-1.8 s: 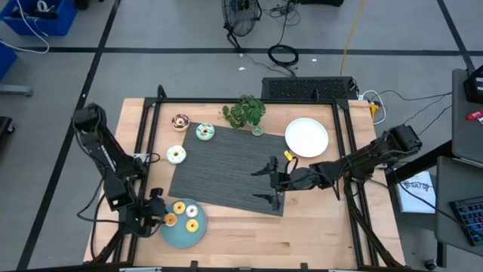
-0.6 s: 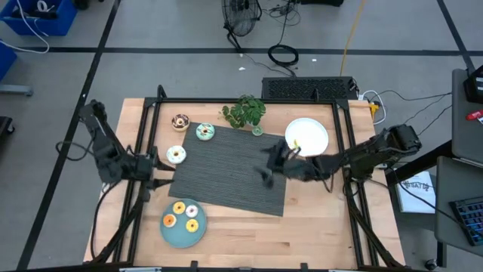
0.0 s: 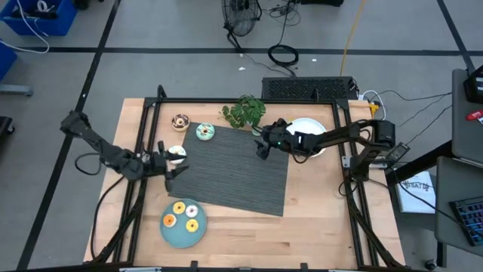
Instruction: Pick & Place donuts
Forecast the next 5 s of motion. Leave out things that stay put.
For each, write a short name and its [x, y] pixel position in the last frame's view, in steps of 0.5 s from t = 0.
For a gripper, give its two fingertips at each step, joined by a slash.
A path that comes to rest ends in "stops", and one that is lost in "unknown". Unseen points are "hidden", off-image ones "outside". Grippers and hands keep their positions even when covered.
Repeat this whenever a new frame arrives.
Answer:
small green donut: [257, 131] [257, 131] [256, 131] [255, 132] [245, 144] [232, 167] [230, 173] stops
robot's left gripper: [188, 157]/[190, 166] [191, 153]/[193, 162] [194, 153]/[197, 162] [196, 153]/[198, 162] [196, 154]/[198, 163] [201, 167]/[201, 176] [218, 168]/[218, 177] [232, 172]/[232, 181] stops
robot's right gripper: [254, 138]/[262, 127] [256, 134]/[265, 124] [255, 134]/[264, 125] [253, 136]/[259, 129] [249, 140]/[251, 136] [232, 170]/[233, 165] [232, 175]/[232, 171] stops

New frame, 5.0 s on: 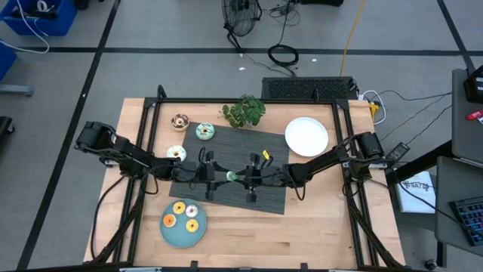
small green donut: [232, 176] [232, 177] [232, 178] [233, 179] [228, 182] [217, 191] [200, 209] [183, 226] [175, 234] stops
robot's left gripper: [232, 172]/[232, 182] [232, 173]/[232, 182] [232, 175]/[231, 184] [232, 180]/[232, 180] [232, 180]/[232, 181] [206, 197]/[206, 197] [176, 230]/[176, 232] [176, 231]/[175, 235] [171, 237]/[168, 241] [171, 204]/[169, 208] [172, 178]/[171, 182]
robot's right gripper: [232, 178]/[233, 174] [232, 179]/[233, 175] [233, 180]/[233, 176] [233, 180]/[233, 176] [232, 185]/[234, 172] [235, 192]/[236, 176] [235, 192]/[236, 176] [234, 192]/[236, 176] [234, 192]/[235, 175] [227, 170]/[232, 156] [220, 160]/[224, 146]

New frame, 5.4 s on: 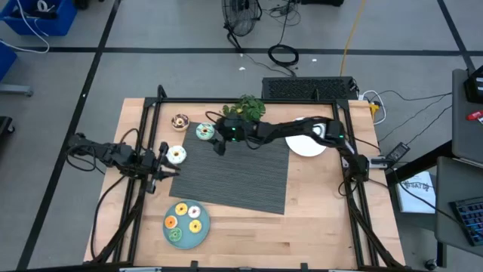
mint frosted donut: [205, 131] [205, 131] [205, 131] [205, 131] [204, 133] [198, 144] [218, 147] [249, 144] [285, 136] [304, 132] [306, 128]
robot's right gripper: [208, 140]/[213, 127] [208, 138]/[215, 124] [206, 140]/[213, 127] [207, 136]/[212, 127] [209, 133]/[210, 131] [201, 140]/[201, 140] [215, 146]/[215, 146] [250, 144]/[250, 144] [289, 136]/[289, 136] [310, 130]/[310, 130] [312, 125]/[312, 125]

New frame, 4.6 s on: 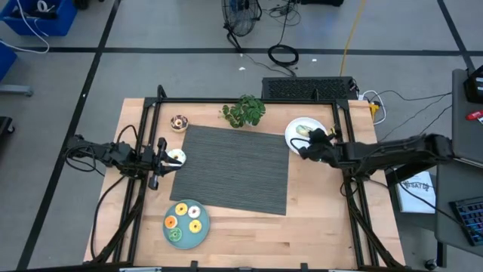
robot's left gripper: [183, 164]/[182, 168] [183, 164]/[182, 168] [183, 164]/[182, 168] [183, 164]/[182, 168] [183, 164]/[182, 168] [183, 164]/[182, 168] [182, 162]/[182, 166] [185, 149]/[186, 152] [178, 139]/[183, 144] [167, 130]/[182, 135] [172, 127]/[184, 131]
robot's right gripper: [309, 130]/[309, 130] [311, 125]/[311, 125] [309, 124]/[309, 124] [302, 126]/[307, 123] [284, 126]/[292, 120] [281, 151]/[280, 140] [293, 155]/[293, 145] stops

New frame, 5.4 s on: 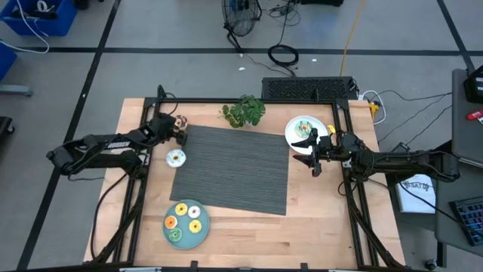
chocolate drizzled donut: [179, 123] [180, 123] [193, 126] [214, 137] [238, 157] [245, 167] stops
robot's left gripper: [171, 126]/[183, 132] [173, 126]/[182, 129] [186, 128]/[190, 132] [209, 138]/[210, 142] [231, 154]/[232, 159] [240, 164]/[240, 169] stops
robot's right gripper: [292, 157]/[292, 147] [292, 157]/[292, 147] [292, 157]/[292, 147] [292, 158]/[291, 149] [288, 164]/[288, 153] [271, 174]/[271, 163] [255, 177]/[256, 162] [250, 175]/[252, 159] [247, 171]/[249, 156] [247, 171]/[249, 156] [247, 172]/[247, 164]

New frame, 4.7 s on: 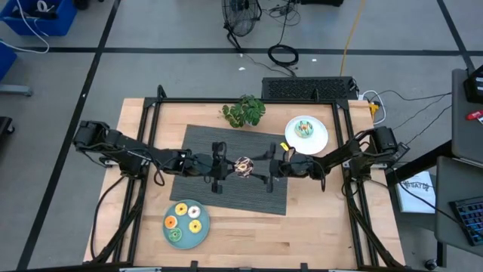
chocolate drizzled donut: [244, 167] [242, 168] [243, 165] [253, 161] [280, 145] [302, 138] [317, 139] [319, 137] [318, 136] stops
robot's left gripper: [238, 164]/[238, 169] [238, 165]/[238, 169] [237, 157]/[239, 165] [233, 154]/[236, 176] [216, 154]/[218, 174] stops
robot's right gripper: [247, 171]/[249, 158] [247, 170]/[247, 166] [247, 169]/[247, 167] [252, 164]/[252, 163] [284, 148]/[284, 147] [305, 139]/[305, 139] [321, 141]/[322, 140] [325, 136]/[326, 136] [320, 137]/[328, 134] [317, 139]/[327, 135] [316, 140]/[325, 136]

